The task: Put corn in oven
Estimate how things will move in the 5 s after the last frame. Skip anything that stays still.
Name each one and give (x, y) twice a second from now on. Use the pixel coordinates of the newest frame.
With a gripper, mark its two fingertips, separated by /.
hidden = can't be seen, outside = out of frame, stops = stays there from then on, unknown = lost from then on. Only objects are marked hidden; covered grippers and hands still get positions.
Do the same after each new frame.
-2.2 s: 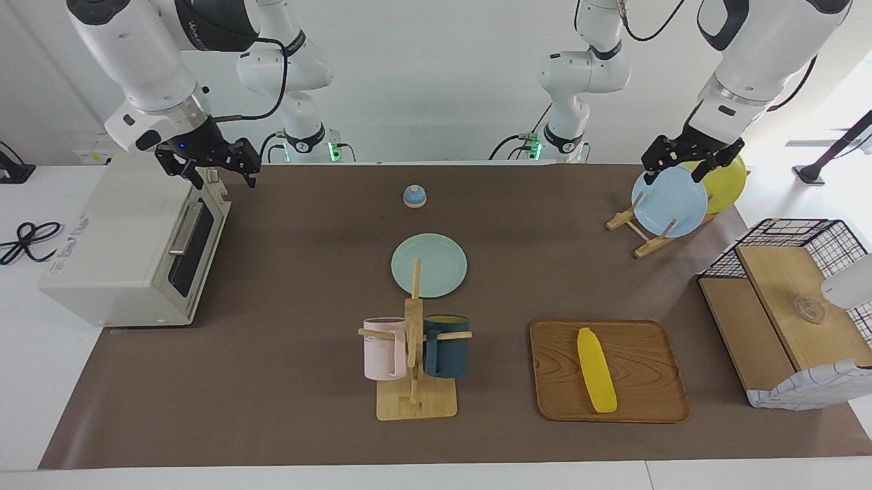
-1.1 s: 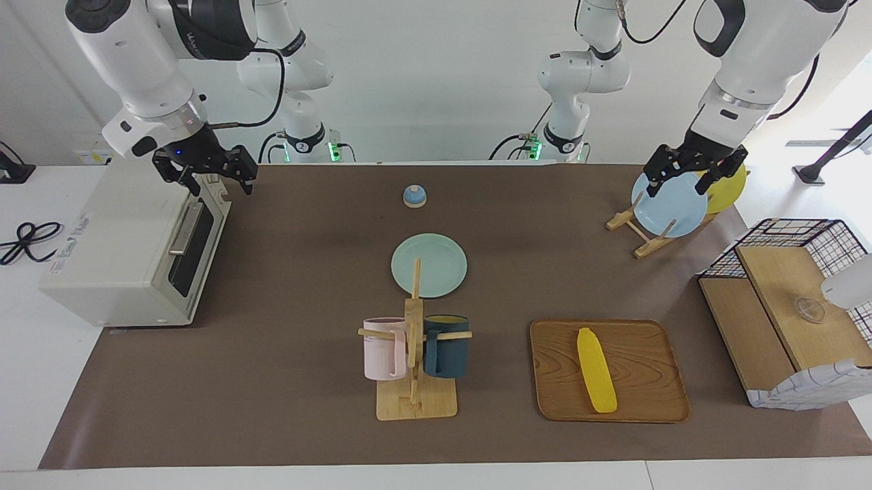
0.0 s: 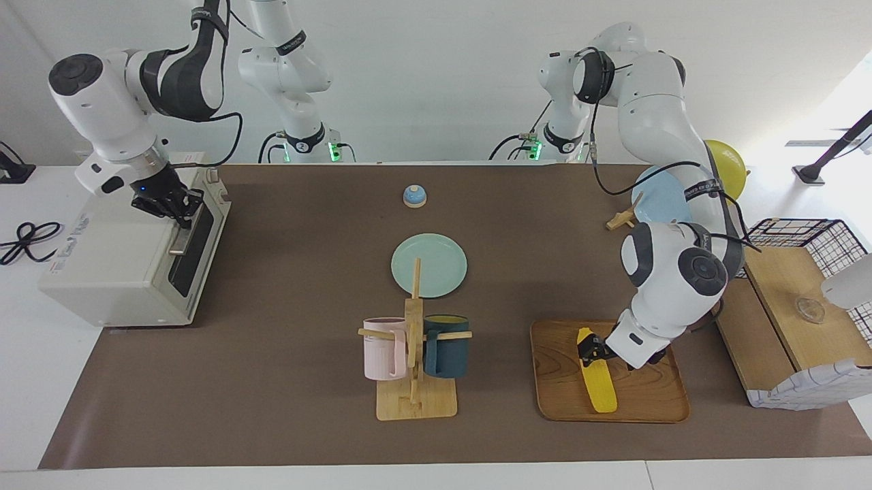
yellow corn cob: (597, 370) (597, 370) (595, 362) (574, 308) (501, 266) (451, 253) (433, 260) stops
oven door with glass window: (195, 248) (195, 248) (200, 248) (214, 250) (226, 257) (234, 263) stops
robot's left gripper: (588, 367)/(629, 370) (587, 377)/(617, 380) (585, 367)/(609, 369) (545, 295)/(570, 298) (459, 250)/(482, 251) (429, 257)/(450, 259) (418, 264)/(438, 266) (419, 265)/(454, 268) (482, 258)/(522, 258) (591, 247)/(633, 243) (613, 219)/(656, 213)
robot's right gripper: (185, 226)/(185, 226) (187, 227)/(187, 227) (207, 232)/(207, 232) (242, 248)/(243, 248) (264, 267)/(265, 267) (271, 273)/(271, 273) (276, 281)/(277, 281) (296, 281)/(297, 281) (317, 268)/(330, 268) (396, 239)/(422, 237) (459, 249)/(482, 249)

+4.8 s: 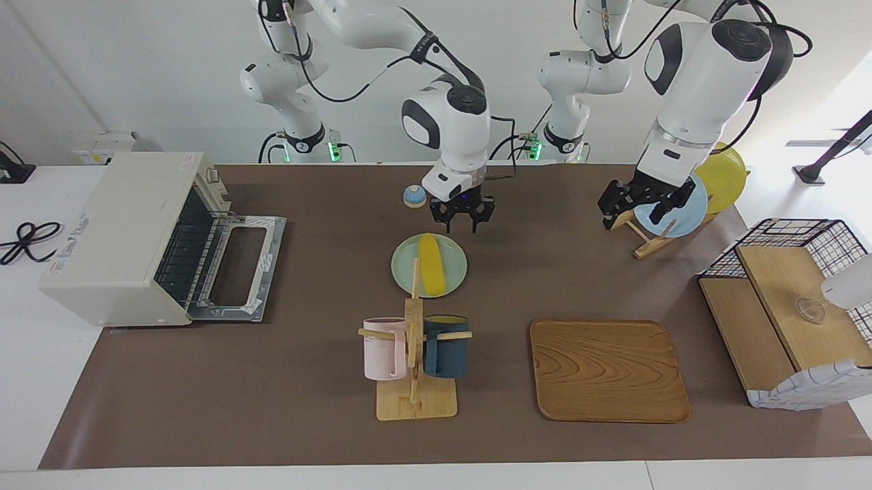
yellow corn cob: (429, 264) (429, 264) (429, 264) (421, 259) (398, 251) (330, 238) (268, 238) (193, 249) stops
light green plate: (429, 265) (429, 265) (429, 265) (425, 261) (404, 253) (339, 240) (277, 240) (202, 249) stops
robot's left gripper: (610, 227)/(654, 222) (617, 218)/(661, 212) (622, 208)/(665, 203) (634, 188)/(678, 183) (651, 194)/(695, 189) stops
robot's right gripper: (447, 233)/(471, 233) (456, 257)/(478, 257) (458, 260)/(471, 259) (460, 259)/(462, 259) (449, 251)/(450, 252) (384, 239)/(385, 239) (275, 234)/(277, 234) (235, 244)/(236, 245) (230, 245)/(231, 245) (229, 245)/(233, 245) (217, 242)/(250, 242)

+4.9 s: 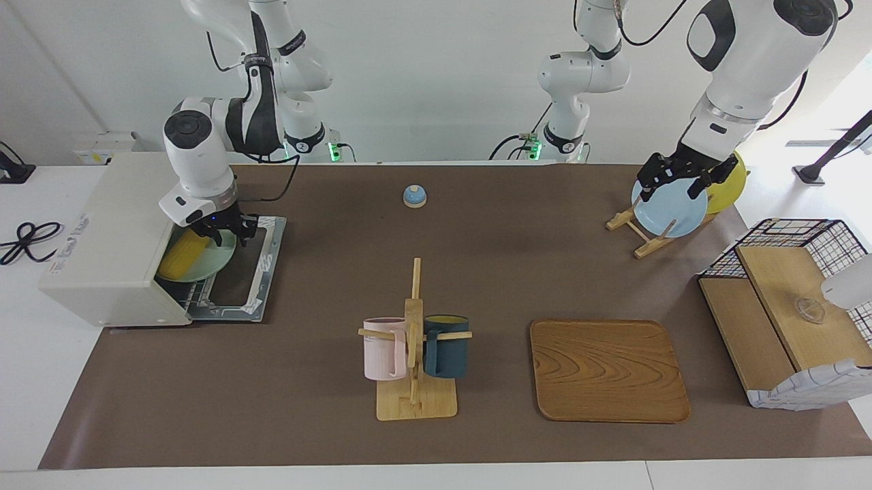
light green plate: (196, 249) (196, 249) (196, 249) (196, 249) (196, 249) (196, 249) (178, 245) hidden hidden hidden hidden
oven door with glass window: (237, 268) (237, 268) (237, 268) (237, 268) (237, 268) (237, 268) (221, 254) (211, 251) (203, 249) (195, 248) (195, 248)
robot's right gripper: (214, 243)/(246, 244) (273, 236)/(281, 236) (294, 245)/(294, 245) (289, 248)/(289, 248) (283, 247)/(283, 247) (280, 243)/(280, 243) (243, 229)/(245, 229) (202, 217)/(207, 217) (189, 213)/(198, 213) (207, 199)/(227, 197) (205, 197)/(238, 192)

